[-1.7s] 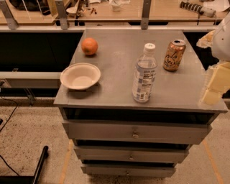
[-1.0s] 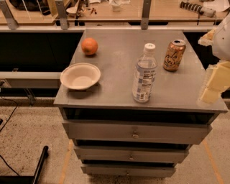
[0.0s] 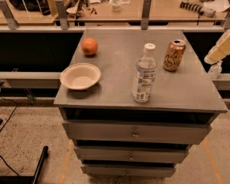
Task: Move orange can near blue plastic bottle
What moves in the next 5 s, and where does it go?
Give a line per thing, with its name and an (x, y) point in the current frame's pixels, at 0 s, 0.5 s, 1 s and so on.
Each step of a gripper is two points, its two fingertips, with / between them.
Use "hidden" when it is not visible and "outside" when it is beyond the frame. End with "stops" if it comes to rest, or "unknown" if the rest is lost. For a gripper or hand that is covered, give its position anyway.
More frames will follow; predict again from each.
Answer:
orange soda can: (174, 55) (174, 55) (174, 55) (174, 55) (174, 55) (174, 55) (174, 55) (174, 55) (174, 55) (175, 54) (178, 50)
white gripper with cream fingers: (207, 61)/(223, 14) (204, 57)/(226, 10) (193, 53)/(221, 7) (179, 49)/(213, 7) (164, 45)/(204, 6) (162, 44)/(200, 11) (160, 43)/(195, 15) (159, 44)/(190, 22) (161, 49)/(184, 34) (168, 47)/(177, 40) (172, 43)/(181, 36)

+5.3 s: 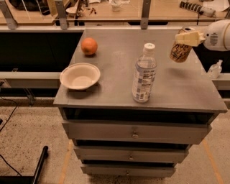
orange soda can: (183, 45) (181, 45) (184, 54) (192, 66) (194, 74) (187, 73) (178, 73) (177, 73) (175, 76) (174, 80) (171, 82)
white gripper with cream fingers: (177, 38)/(186, 31) (175, 39)/(185, 30) (178, 49)/(187, 40) (186, 61)/(195, 50) (188, 69)/(197, 57) (180, 70)/(191, 57) (171, 72)/(181, 57) (170, 71)/(180, 57) (167, 77)/(183, 54) (162, 85)/(188, 50) (161, 88)/(189, 49)

